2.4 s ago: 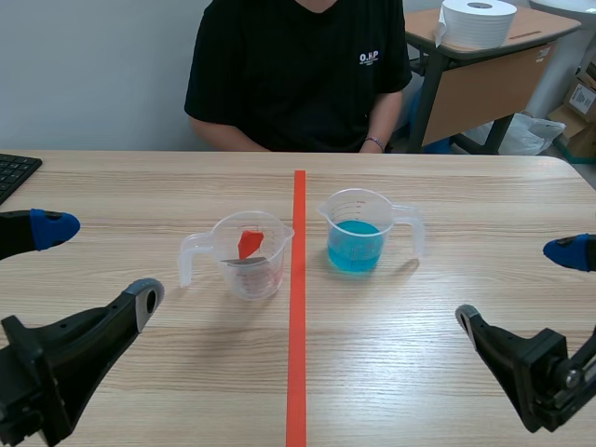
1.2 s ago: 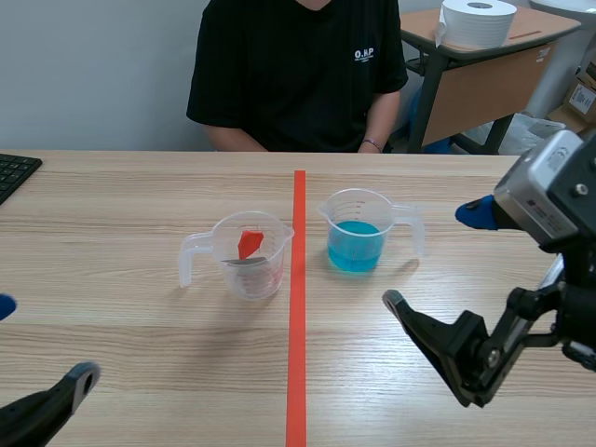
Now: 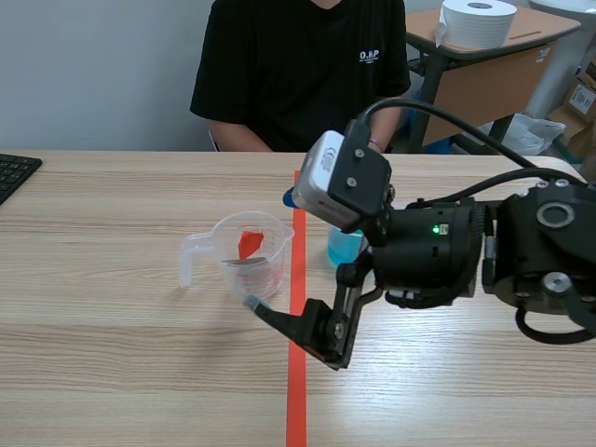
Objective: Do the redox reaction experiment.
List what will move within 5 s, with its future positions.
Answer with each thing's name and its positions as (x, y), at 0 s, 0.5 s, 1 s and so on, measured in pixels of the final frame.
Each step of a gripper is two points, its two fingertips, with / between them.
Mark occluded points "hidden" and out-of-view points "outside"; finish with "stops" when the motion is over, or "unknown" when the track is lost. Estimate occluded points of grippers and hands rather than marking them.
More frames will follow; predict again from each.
metal plate with red tab: (249, 262) (249, 260) (249, 258) (249, 253) (249, 244) (257, 224) (266, 191) (299, 151) (331, 137) (351, 140) (371, 142)
robot's right gripper: (255, 300)/(290, 208) (230, 294)/(261, 208) (244, 270)/(259, 218) (250, 233)/(253, 220) (251, 226)/(252, 223) (262, 189)/(263, 187) (283, 144)/(284, 142) (315, 68)/(316, 66) (378, 65)/(379, 63) (390, 68)/(391, 65) (397, 74)/(398, 72)

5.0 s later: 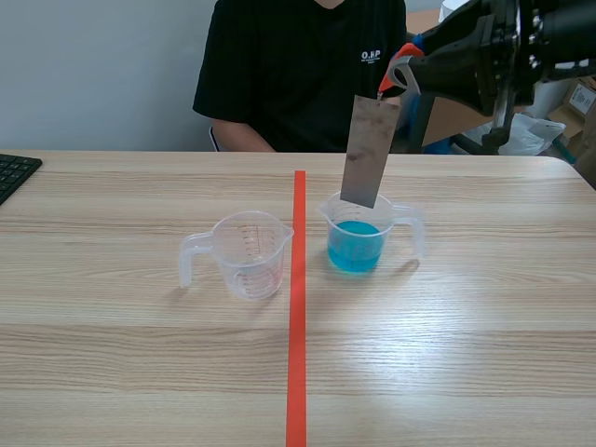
robot's left gripper: outside outside (13, 283)/(13, 283) (182, 215)/(182, 215) (296, 143)/(296, 143) (311, 158)/(311, 158) (332, 177)/(332, 177) (324, 186)/(324, 186) (321, 183)/(321, 183) (321, 183)/(321, 183) (302, 174)/(302, 174)

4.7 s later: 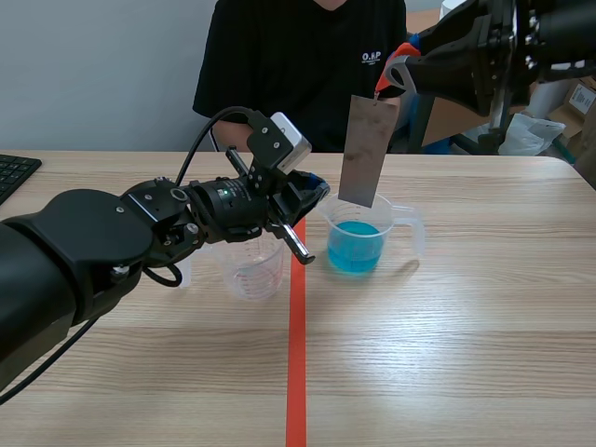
metal plate with red tab: (368, 142) (369, 142) (370, 143) (372, 144) (376, 150) (368, 175) (363, 195) (360, 202) (359, 202) (359, 202) (364, 195)
robot's left gripper: (321, 183)/(321, 183) (260, 182)/(260, 182) (61, 268)/(61, 268) outside outside stops
robot's right gripper: (394, 73)/(395, 71) (394, 73)/(395, 71) (395, 76)/(396, 74) (395, 75)/(396, 73) (400, 86)/(400, 85) (386, 122)/(387, 120) (377, 146)/(378, 145) (369, 164)/(369, 162) stops

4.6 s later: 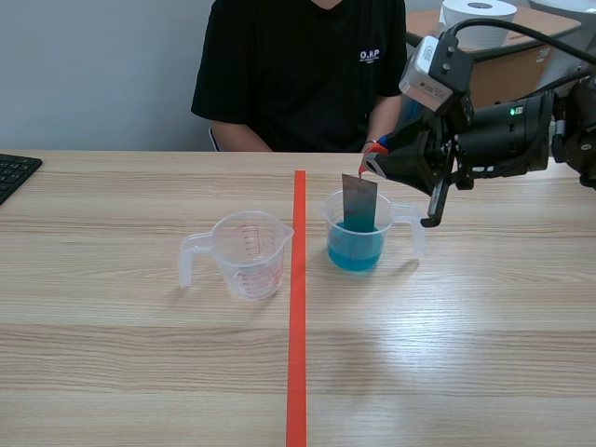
metal plate with red tab: (359, 202) (365, 193) (369, 179) (375, 157) (377, 146) (379, 137) (379, 138) (383, 134) stops
robot's left gripper: outside outside outside outside outside outside outside (103, 235)/(103, 235) (239, 205)/(239, 205) (288, 210)/(288, 210) (311, 205)/(311, 205)
robot's right gripper: (369, 164)/(369, 162) (376, 159)/(376, 157) (391, 126)/(392, 124) (408, 89)/(408, 87) (417, 65)/(418, 63) (418, 65)/(418, 63) (419, 61)/(419, 60) stops

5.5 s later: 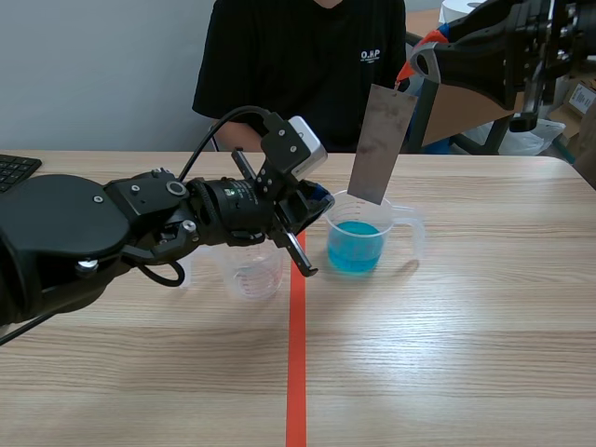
metal plate with red tab: (383, 136) (383, 136) (383, 136) (383, 136) (383, 136) (382, 139) (381, 143) (376, 153) (368, 181) (357, 196) (355, 197)
robot's left gripper: (325, 195)/(325, 195) (321, 193)/(321, 193) (319, 192)/(319, 192) (320, 187)/(320, 187) (314, 188)/(314, 188) (152, 211)/(152, 211) outside outside outside stops
robot's right gripper: (420, 60)/(420, 59) (420, 60)/(420, 59) (420, 60)/(420, 59) (419, 60)/(420, 59) (419, 60)/(420, 59) (419, 60)/(420, 59) (411, 65)/(411, 63) (408, 91)/(408, 89) (390, 132)/(390, 130) (369, 158)/(370, 157) (369, 159)/(370, 157)

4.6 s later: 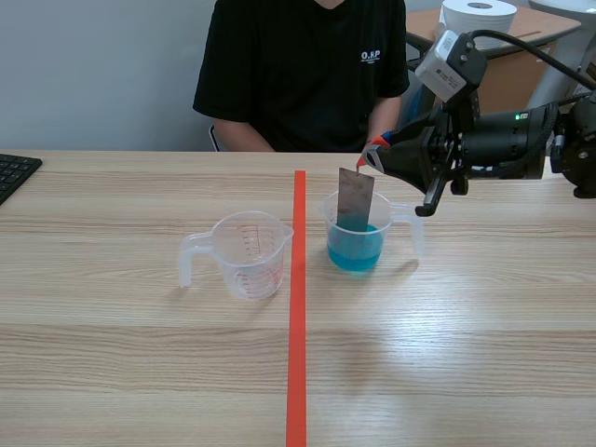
metal plate with red tab: (355, 197) (355, 197) (355, 197) (363, 195) (374, 181) (378, 152) (385, 131) (389, 126) stops
robot's left gripper: outside outside outside outside outside outside outside outside (80, 215)/(80, 215) (226, 207)/(226, 207) (275, 210)/(275, 210)
robot's right gripper: (369, 158)/(370, 157) (369, 159)/(370, 157) (369, 159)/(370, 157) (380, 157)/(381, 155) (393, 124)/(394, 123) (413, 85)/(413, 83) (429, 44)/(430, 42) (430, 46)/(430, 45) stops

